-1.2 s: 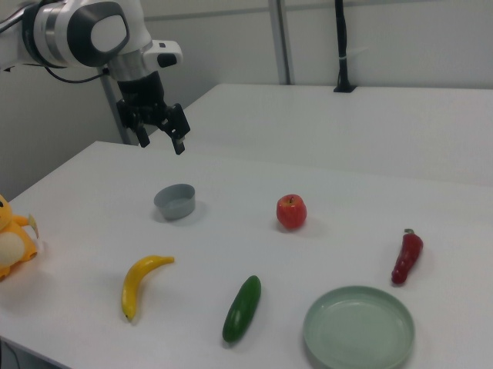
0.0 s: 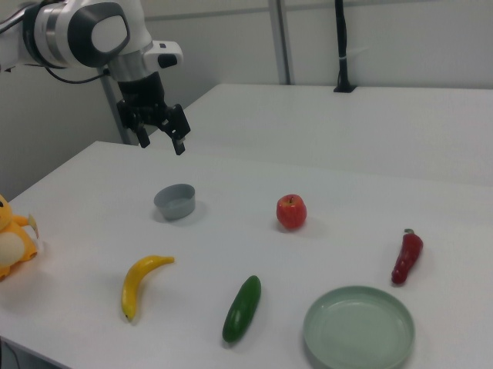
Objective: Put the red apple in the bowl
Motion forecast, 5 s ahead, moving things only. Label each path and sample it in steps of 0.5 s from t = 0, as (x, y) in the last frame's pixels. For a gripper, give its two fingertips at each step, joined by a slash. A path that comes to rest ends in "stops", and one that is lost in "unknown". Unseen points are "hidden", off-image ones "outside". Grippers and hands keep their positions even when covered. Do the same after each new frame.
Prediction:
red apple: (291, 211) (291, 211) (291, 211) (291, 211) (291, 211) (291, 211) (292, 210) (293, 208) (257, 181) (220, 155) (184, 165)
gripper: (181, 152)/(148, 146) (200, 150)/(168, 144) (257, 151)/(225, 147) (292, 168)/(260, 162) (303, 192)/(272, 186) (306, 204)/(276, 199) (306, 209)/(281, 207) (305, 206)/(282, 204) (277, 163)/(255, 163) (232, 152)/(210, 151) (191, 163)/(170, 162)

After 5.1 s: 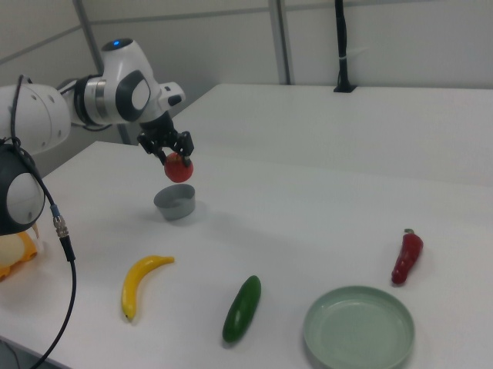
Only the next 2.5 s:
red apple: (179, 167) (177, 182) (176, 194) (175, 195) stops
gripper: (188, 165)/(168, 164) (184, 181)/(165, 179) (187, 184)/(162, 181) (185, 170)/(158, 167) (173, 131)/(144, 128) (163, 131)/(134, 125)

